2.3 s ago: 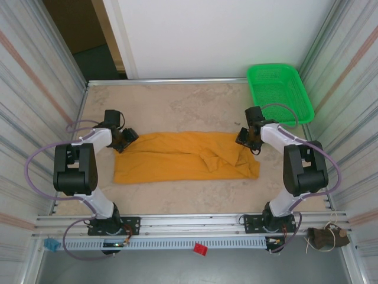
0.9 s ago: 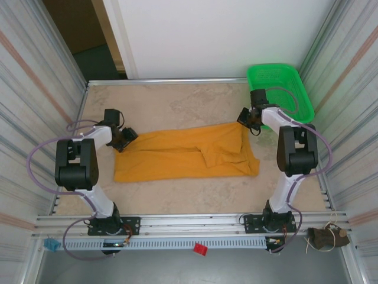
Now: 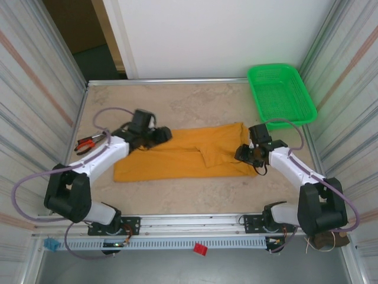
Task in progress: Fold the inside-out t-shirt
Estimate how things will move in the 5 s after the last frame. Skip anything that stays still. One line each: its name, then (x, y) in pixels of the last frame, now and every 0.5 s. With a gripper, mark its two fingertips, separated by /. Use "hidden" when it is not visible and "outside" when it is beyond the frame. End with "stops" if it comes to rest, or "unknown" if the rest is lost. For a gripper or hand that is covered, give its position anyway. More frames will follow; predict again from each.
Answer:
robot's left gripper: (160, 140)/(170, 136) (196, 162)/(206, 160) (205, 161)/(209, 160) (209, 156)/(209, 156) (202, 164)/(202, 164) (203, 165)/(203, 165) (203, 165)/(203, 165) (203, 164)/(204, 164) (165, 146)/(175, 140) (132, 151)/(140, 143) (129, 149)/(138, 142)
robot's right gripper: (238, 156)/(247, 160) (246, 153)/(254, 157) (246, 152)/(254, 156) (246, 151)/(253, 155) (238, 158)/(243, 160) (238, 161)/(241, 162) (242, 159)/(242, 159) (244, 170)/(244, 170) (241, 157)/(246, 159) (229, 152)/(232, 154) (235, 159)/(239, 161)

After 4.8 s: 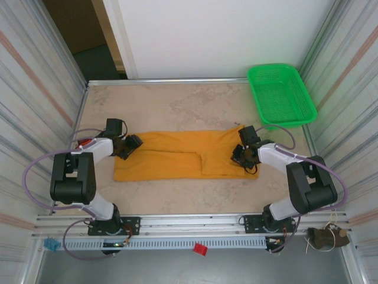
orange t-shirt: (187, 155) (188, 155) (188, 155) (188, 155) (188, 155) (188, 156) (207, 152) (200, 154) (188, 156) (177, 159) (175, 159)
robot's left gripper: (132, 152)/(140, 144) (125, 141)/(134, 133) (138, 141)/(147, 135) (140, 141)/(149, 135) (140, 142)/(149, 135) (136, 145)/(146, 139) (158, 156)/(169, 152) (147, 140)/(157, 135) (136, 135)/(145, 128) (133, 135)/(141, 128) (131, 140)/(139, 132)
robot's right gripper: (234, 159)/(238, 161) (240, 160)/(244, 163) (253, 141)/(264, 149) (242, 144)/(255, 151) (239, 147)/(245, 149) (245, 146)/(245, 146) (256, 131)/(256, 131) (234, 134)/(234, 134) (198, 133)/(198, 133) (167, 138)/(167, 138) (151, 143)/(166, 141)

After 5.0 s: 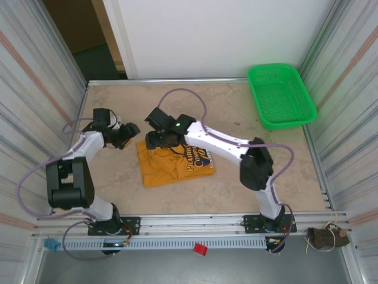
robot's left gripper: (131, 140)/(139, 132) (147, 167)/(156, 162) (156, 163)/(156, 163) (150, 172)/(158, 167) (158, 160)/(170, 156) (168, 165)/(179, 165) (174, 161)/(174, 161) (146, 175)/(158, 171) (147, 168)/(157, 160) (153, 166)/(157, 162) (147, 170)/(148, 169)
robot's right gripper: (152, 143)/(166, 141) (191, 147)/(202, 147) (195, 148)/(204, 148) (197, 148)/(206, 149) (203, 154)/(212, 155) (207, 159)/(214, 161) (211, 160)/(211, 160) (215, 161)/(215, 161) (207, 160)/(215, 162) (209, 166)/(209, 166) (210, 163)/(210, 163)

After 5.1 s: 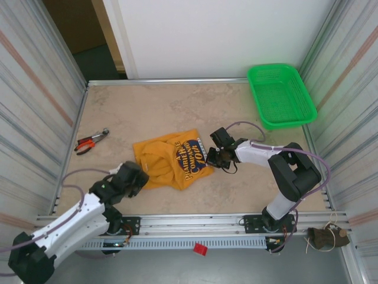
orange t-shirt: (173, 160) (173, 160) (173, 160) (173, 159) (172, 159) (173, 163) (174, 161) (175, 158) (176, 154) (178, 152) (180, 152)
robot's left gripper: (141, 183)/(146, 177) (149, 173)/(159, 167) (166, 170)/(175, 168) (165, 170)/(165, 170) (148, 184)/(148, 184) (140, 192)/(149, 186) (135, 161)/(144, 154) (143, 154)/(151, 149) (149, 148)/(149, 148) (144, 131)/(145, 130) (144, 133)/(154, 128)
robot's right gripper: (210, 163)/(210, 163) (210, 163)/(210, 163) (210, 163)/(210, 163) (211, 162)/(211, 162) (212, 162)/(212, 162) (212, 161)/(212, 161) (213, 161)/(213, 161) (213, 161)/(213, 161) (214, 161)/(214, 161) (215, 161)/(215, 161) (211, 143)/(220, 145)

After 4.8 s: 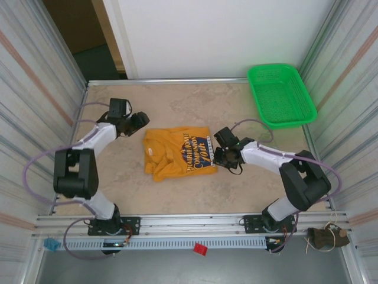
orange t-shirt: (180, 152) (180, 152) (187, 150) (193, 149) (200, 147) (200, 147) (204, 150) (206, 152) stops
robot's left gripper: (138, 127)/(148, 121) (154, 165)/(164, 162) (163, 161)/(163, 161) (153, 149)/(153, 149) (151, 126)/(159, 121) (178, 138)/(187, 135) (180, 168)/(189, 164) (163, 146)/(175, 142) (173, 125)/(185, 122) (180, 131)/(191, 128) (171, 129)/(183, 126)
robot's right gripper: (217, 161)/(221, 162) (206, 132)/(217, 133) (210, 135)/(210, 135) (232, 145)/(232, 145) (230, 167)/(237, 173) (223, 147)/(225, 148) (228, 167)/(229, 167) (228, 145)/(239, 151) (230, 127)/(245, 135) (219, 126)/(233, 133) (218, 126)/(231, 133)

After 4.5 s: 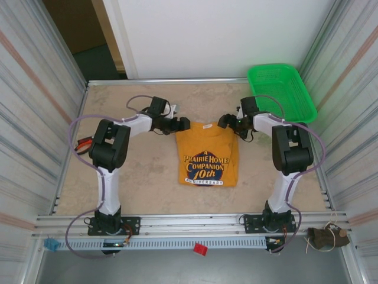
orange t-shirt: (207, 153) (208, 154) (208, 154) (208, 155) (203, 139) (202, 141) (202, 150) (201, 155) stops
robot's left gripper: (180, 131)/(191, 128) (171, 129)/(183, 126) (187, 133)/(197, 131) (194, 133)/(200, 132) (184, 121)/(184, 121) (181, 86)/(182, 86) (183, 144)/(183, 144) (182, 145)/(182, 145) (172, 148)/(180, 147) (183, 138)/(192, 139) (184, 154)/(192, 152)
robot's right gripper: (220, 126)/(233, 133) (218, 126)/(231, 133) (218, 127)/(229, 133) (215, 131)/(218, 133) (216, 120)/(216, 121) (217, 87)/(217, 87) (216, 146)/(216, 146) (219, 144)/(219, 144) (216, 141)/(225, 145) (211, 141)/(212, 141) (216, 146)/(216, 146)

